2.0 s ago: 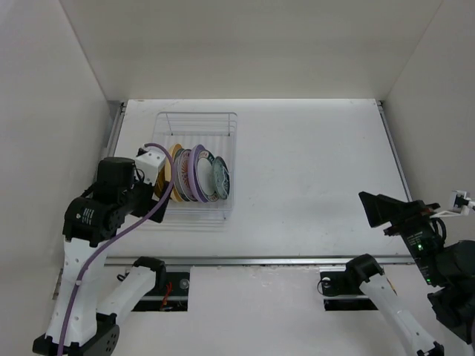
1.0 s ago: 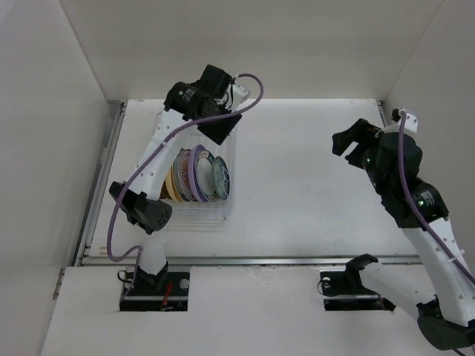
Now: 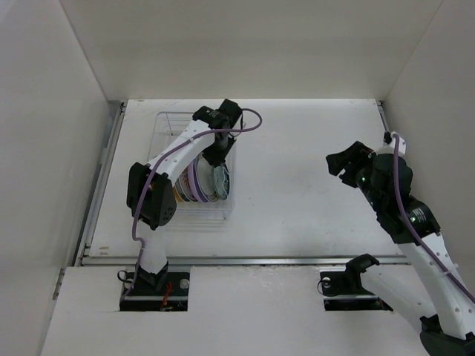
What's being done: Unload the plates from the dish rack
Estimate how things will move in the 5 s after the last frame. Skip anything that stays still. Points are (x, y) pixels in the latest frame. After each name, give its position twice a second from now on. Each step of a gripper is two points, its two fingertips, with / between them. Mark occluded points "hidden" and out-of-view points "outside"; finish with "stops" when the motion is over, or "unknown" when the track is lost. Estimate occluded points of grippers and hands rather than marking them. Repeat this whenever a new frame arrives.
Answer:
small green patterned plate: (220, 178) (215, 166) (237, 165) (250, 163) (265, 150) (325, 161) (325, 171) stops
white plate with green rim: (208, 176) (208, 176) (208, 176) (208, 176) (208, 176) (208, 176) (208, 176) (208, 176) (207, 175) (209, 157) (231, 164)
robot's left gripper: (213, 164)/(216, 166) (210, 146)/(213, 147) (222, 126)/(224, 127) (240, 144)/(242, 145) (217, 132)/(242, 144) (201, 136)/(218, 145) (197, 151)/(215, 163) (197, 155)/(212, 167) (201, 155)/(203, 156) (201, 134)/(203, 135) (215, 137)/(217, 138)
robot's right gripper: (329, 155)/(344, 162) (323, 156)/(338, 162) (276, 154)/(293, 153) (266, 157)/(269, 157) (283, 149)/(283, 149) (340, 172)/(340, 172) (337, 183)/(338, 184) (334, 175)/(343, 195) (343, 165)/(352, 185) (330, 149)/(345, 162) (272, 157)/(285, 153)

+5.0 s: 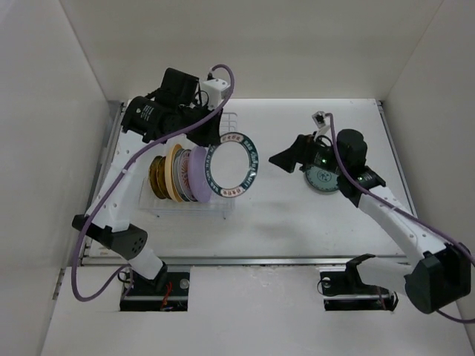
white plate with green rim: (232, 165) (239, 177) (270, 144) (280, 170) (267, 182) stops
purple plate: (200, 174) (200, 174) (200, 174) (200, 174) (197, 174) (192, 171) (207, 144) (227, 152) (259, 132) (287, 122) (286, 132)
robot's left gripper: (218, 140)/(220, 141) (228, 150)/(230, 151) (199, 130)/(226, 144) (184, 152)/(203, 164) (187, 156)/(190, 158) (184, 145)/(186, 146) (183, 122)/(186, 124) (201, 137)/(204, 139) (172, 122)/(204, 136) (183, 146)/(201, 158) (183, 153)/(200, 164)
robot's right gripper: (270, 158)/(282, 154) (258, 165)/(258, 165) (294, 147)/(294, 147) (299, 174)/(299, 174) (281, 184)/(290, 191) (273, 170)/(291, 175) (250, 154)/(265, 151) (246, 155)/(246, 155) (291, 131)/(291, 131) (306, 139)/(306, 139) (299, 141)/(308, 151)

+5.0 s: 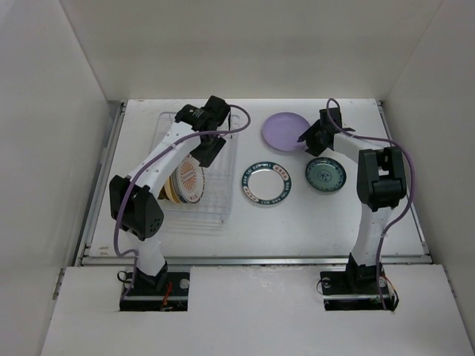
white plate with orange sunburst: (190, 177) (190, 177) (191, 177) (197, 149) (224, 167) (224, 174) (251, 156) (273, 167) (271, 178) (262, 181) (260, 181)
robot's left gripper: (183, 152)/(200, 164) (177, 159)/(192, 169) (183, 163)/(185, 164) (184, 135)/(187, 136) (208, 151)/(210, 152) (208, 155)/(211, 156) (193, 144)/(220, 156) (173, 156)/(197, 172) (169, 155)/(190, 170) (173, 157)/(189, 168) (180, 155)/(200, 171)
robot's right gripper: (300, 141)/(307, 150) (307, 130)/(319, 141) (312, 141)/(325, 150) (280, 145)/(293, 146) (246, 157)/(254, 155) (240, 163)/(240, 163) (260, 157)/(260, 157) (293, 169)/(293, 169) (279, 177)/(290, 182) (270, 184)/(286, 186) (274, 173)/(294, 176)

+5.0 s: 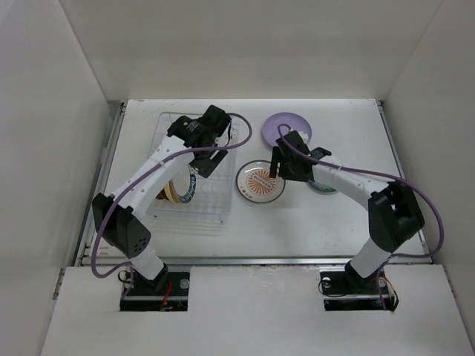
white plate with green rim: (183, 177) (183, 177) (183, 177) (182, 167) (215, 164) (259, 177) (265, 188) (261, 181) stops
plain pale yellow plate: (174, 175) (174, 175) (174, 175) (174, 175) (174, 175) (174, 175) (174, 175) (174, 175) (173, 175) (172, 175) (192, 134)
robot's left gripper: (180, 154)/(200, 171) (175, 157)/(190, 170) (170, 160)/(183, 170) (179, 156)/(181, 157) (195, 134)/(197, 135) (251, 160)/(252, 161) (247, 160)/(255, 164) (222, 132)/(244, 146) (160, 148)/(177, 160) (159, 158)/(162, 159) (169, 116)/(172, 118)
robot's right gripper: (274, 175)/(294, 177) (275, 170)/(295, 173) (277, 170)/(297, 173) (277, 170)/(297, 173) (287, 160)/(308, 167) (344, 137)/(361, 153) (338, 145)/(357, 159) (323, 147)/(344, 158) (302, 150)/(323, 158) (301, 154)/(321, 161) (273, 159)/(293, 159)

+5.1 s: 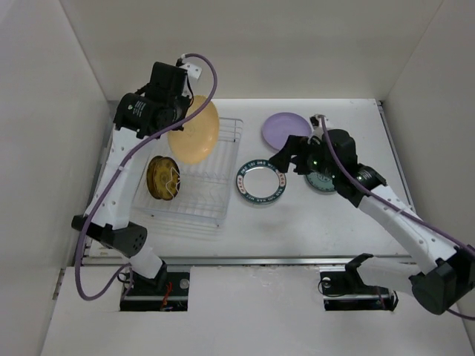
plain pale yellow plate: (194, 130) (238, 160) (255, 123) (285, 114) (284, 130) stops
robot's left gripper: (172, 118)/(175, 119) (216, 145)/(218, 146) (173, 124)/(204, 132) (137, 136)/(165, 141) (143, 149)/(154, 151) (152, 151)/(154, 151) (149, 154)/(152, 154) (132, 151)/(158, 146) (142, 141)/(162, 145) (150, 168)/(159, 172) (153, 173)/(156, 173)
robot's right gripper: (270, 159)/(289, 159) (253, 153)/(259, 151) (273, 131)/(274, 132) (301, 122)/(302, 123) (294, 129)/(306, 140) (296, 134)/(311, 144) (301, 119)/(318, 130) (298, 119)/(315, 128) (287, 135)/(305, 140) (289, 142)/(308, 147) (291, 141)/(309, 146)

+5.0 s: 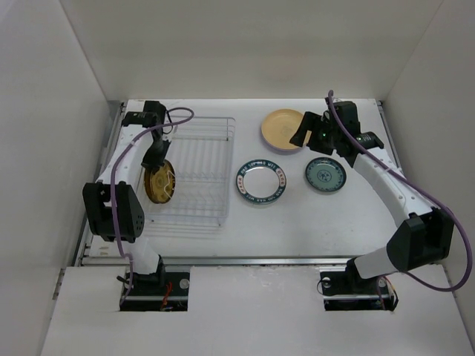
small brown-rimmed yellow patterned plate: (162, 182) (181, 137) (207, 139) (232, 141) (297, 120) (336, 164) (326, 174) stops
small brown-rimmed yellow patterned plate: (156, 181) (156, 181) (156, 181) (156, 181) (156, 181) (156, 181) (156, 181) (156, 181) (157, 170) (174, 125) (217, 142)
robot's left gripper: (153, 172)/(155, 172) (157, 123)/(160, 123) (197, 140)/(199, 140) (200, 142)/(204, 142) (146, 133)/(177, 138) (132, 172)/(158, 179) (132, 174)/(157, 181) (139, 178)/(152, 181) (143, 170)/(146, 171) (160, 125)/(163, 126) (199, 146)/(201, 146)
robot's right gripper: (291, 141)/(309, 146) (266, 151)/(281, 149) (232, 158)/(242, 155) (236, 151)/(236, 151) (308, 135)/(308, 135) (341, 179)/(341, 179) (331, 179)/(338, 194) (331, 173)/(340, 190) (331, 172)/(342, 189) (279, 152)/(293, 152) (236, 158)/(246, 154)

